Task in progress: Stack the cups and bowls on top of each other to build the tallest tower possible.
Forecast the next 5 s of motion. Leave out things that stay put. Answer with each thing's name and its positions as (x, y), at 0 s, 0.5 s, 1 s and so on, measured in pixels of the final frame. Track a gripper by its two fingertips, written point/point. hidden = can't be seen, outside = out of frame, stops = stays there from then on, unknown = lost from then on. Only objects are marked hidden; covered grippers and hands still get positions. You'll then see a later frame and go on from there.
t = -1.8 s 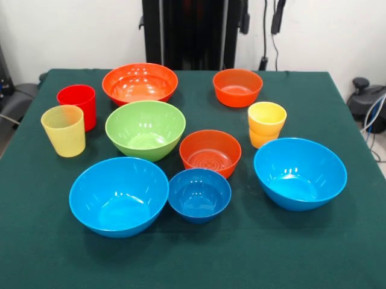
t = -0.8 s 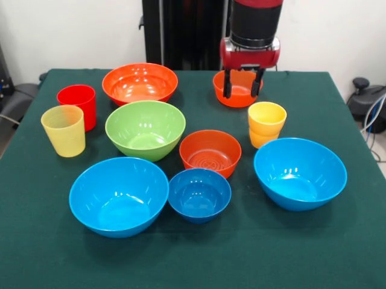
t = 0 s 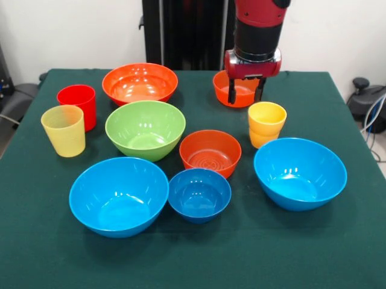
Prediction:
gripper: (256, 101)/(237, 102) (259, 104)/(240, 105) (259, 108)/(241, 109) (262, 104)/(243, 105) (267, 78)/(247, 80) (271, 71)/(250, 72) (271, 78)/(250, 80) (271, 88)/(250, 89) (269, 103)/(248, 104) (264, 112)/(244, 114) (261, 116)/(243, 117)

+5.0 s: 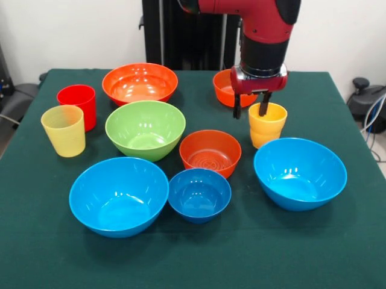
yellow-orange ridged cup: (267, 125) (265, 123) (267, 123) (268, 122) (266, 108) (265, 86) (268, 69) (283, 71) (300, 74) (315, 89) (333, 108)
gripper: (261, 115)/(243, 117) (260, 121)/(242, 123) (254, 126)/(253, 126) (254, 126)/(254, 126) (252, 116)/(252, 116) (250, 83)/(250, 83) (252, 70)/(252, 70) (267, 74)/(267, 74) (283, 76)/(283, 76) (298, 92)/(298, 92) (318, 111)/(318, 111)

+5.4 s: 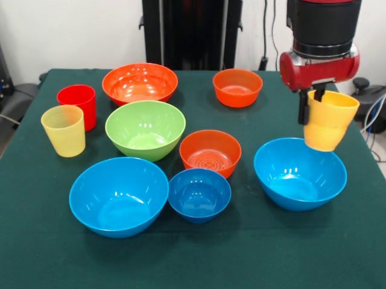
yellow-orange ridged cup: (329, 119) (304, 124) (284, 134) (285, 140) (288, 139) (288, 138) (287, 142) (292, 147) (298, 149) (300, 150) (298, 154)
large blue bowl: (300, 174) (300, 174) (300, 174) (300, 174) (300, 174) (300, 174) (300, 174) (299, 174) (297, 171) (293, 167) (293, 166)
gripper: (310, 124)/(310, 124) (282, 128)/(282, 128) (265, 137)/(265, 137) (267, 145)/(267, 145) (273, 141)/(273, 141) (271, 140)/(271, 140) (271, 147)/(271, 147) (277, 151)/(277, 151) (284, 152)/(284, 152) (285, 154)/(285, 154) (282, 157)/(282, 157)

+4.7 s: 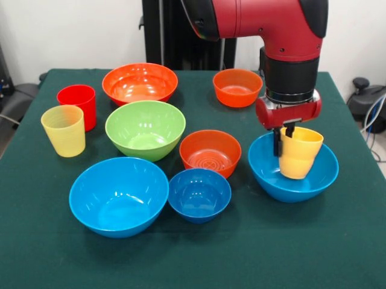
yellow-orange ridged cup: (299, 152) (297, 155) (288, 165) stops
gripper: (284, 155)/(284, 155) (281, 159)/(281, 159) (286, 158)/(265, 162) (286, 158)/(265, 162) (287, 145)/(265, 149) (288, 106)/(264, 109) (261, 91)/(235, 92) (224, 93)/(201, 94) (221, 103)/(199, 105) (230, 116)/(210, 119) (230, 123)/(210, 126)

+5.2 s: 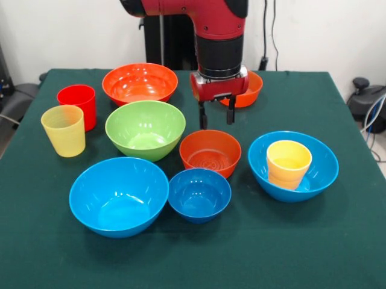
small translucent orange bowl: (210, 155) (210, 155) (210, 155) (210, 155) (210, 155) (210, 155) (210, 155) (210, 154) (208, 152) (209, 145) (221, 124)
gripper: (230, 123)/(210, 127) (228, 123)/(209, 127) (233, 123)/(214, 127) (232, 122)/(213, 126) (231, 129)/(212, 133) (232, 134)/(214, 139) (235, 136)/(217, 141) (237, 138)/(219, 143) (229, 142)/(229, 142) (232, 144)/(232, 144) (254, 112)/(254, 112)

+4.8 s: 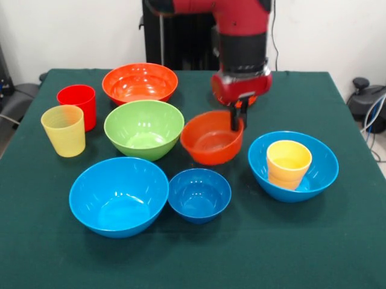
small translucent orange bowl: (212, 137) (235, 105) (245, 82) (255, 74) (270, 76) (279, 84) (269, 99) (266, 116) (269, 126) (276, 127) (287, 125)
gripper: (241, 130)/(241, 130) (269, 94)/(269, 94) (272, 77)/(272, 77) (282, 69)/(282, 69) (304, 72)/(304, 72) (310, 82)/(310, 82) (304, 97)/(304, 97) (300, 116)/(300, 116) (301, 127)/(301, 127) (306, 126)/(306, 126) (317, 123)/(317, 123)

